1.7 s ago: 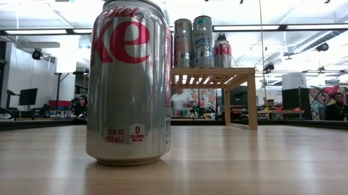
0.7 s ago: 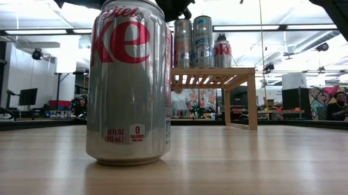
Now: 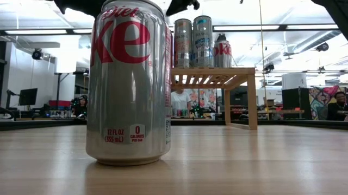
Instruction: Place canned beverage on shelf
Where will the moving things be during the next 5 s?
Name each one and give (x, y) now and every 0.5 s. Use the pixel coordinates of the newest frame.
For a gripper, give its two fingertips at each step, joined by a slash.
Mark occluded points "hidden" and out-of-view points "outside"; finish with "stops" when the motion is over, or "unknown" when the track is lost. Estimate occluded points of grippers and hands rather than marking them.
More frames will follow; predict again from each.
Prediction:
robot's left gripper: (135, 17)/(135, 17) (136, 8)/(136, 8) (141, 7)/(141, 7) (151, 17)/(151, 17) (160, 37)/(160, 37) (157, 30)/(157, 30) (149, 3)/(149, 3) (162, 29)/(162, 29) (162, 35)/(162, 35) stops
robot's right gripper: (167, 16)/(167, 16) outside outside outside outside stops

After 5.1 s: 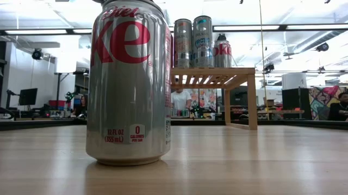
robot's left gripper: (161, 37)/(161, 37) (161, 37)/(161, 37) (155, 25)/(155, 25) (154, 36)/(154, 36) (156, 40)/(156, 40) (158, 39)/(158, 39) (149, 21)/(149, 21) (137, 4)/(137, 4) (129, 27)/(129, 27) (131, 48)/(131, 48) (133, 58)/(133, 58)

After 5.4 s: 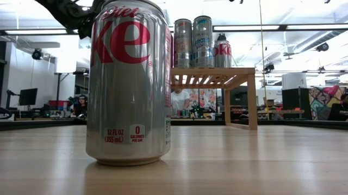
robot's left gripper: (136, 57)/(136, 57) (128, 50)/(128, 50) (128, 18)/(128, 18) (125, 8)/(125, 8) outside outside outside stops

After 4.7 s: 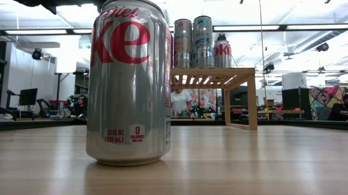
green soda can: hidden hidden hidden (270, 17) (229, 20) (178, 22) (156, 26) hidden hidden hidden hidden
robot's left gripper: outside outside outside outside outside outside (143, 33)/(134, 20) (141, 46)/(129, 35) (140, 42)/(130, 34) (134, 25)/(127, 15) (125, 8)/outside
robot's right gripper: outside outside outside (298, 4)/(319, 19) outside/(220, 12) (183, 10)/(191, 18) (157, 22)/(166, 27) (144, 26)/(153, 29) (139, 24)/(150, 27) (147, 1)/(158, 8) outside

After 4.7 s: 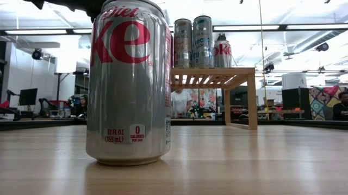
robot's left gripper: (129, 15)/(124, 4) (127, 13)/(124, 6) (128, 28)/(127, 20) (137, 38)/(137, 31) (129, 40)/(129, 32) (129, 44)/(130, 37) (131, 47)/(134, 39) (134, 52)/(137, 44) (135, 54)/(138, 46) (135, 60)/(139, 50) (133, 58)/(136, 47)
robot's right gripper: outside outside outside outside outside outside outside/(181, 0) stops

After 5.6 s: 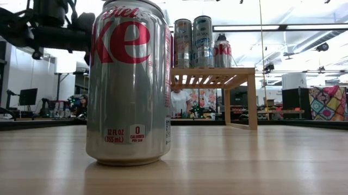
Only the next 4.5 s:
robot's left gripper: (122, 50)/(124, 37) (122, 43)/(122, 40) (125, 46)/(125, 46) (122, 41)/(122, 41) (121, 40)/(121, 40) (121, 36)/(121, 36) (122, 34)/(122, 34) (126, 38)/(126, 38) stops
robot's right gripper: outside outside/(183, 2) outside/(183, 3) outside outside/(163, 1) (148, 10)/(148, 10) (144, 25)/(144, 25) (143, 26)/(143, 26) (142, 26)/(142, 26) (144, 30)/(144, 30)

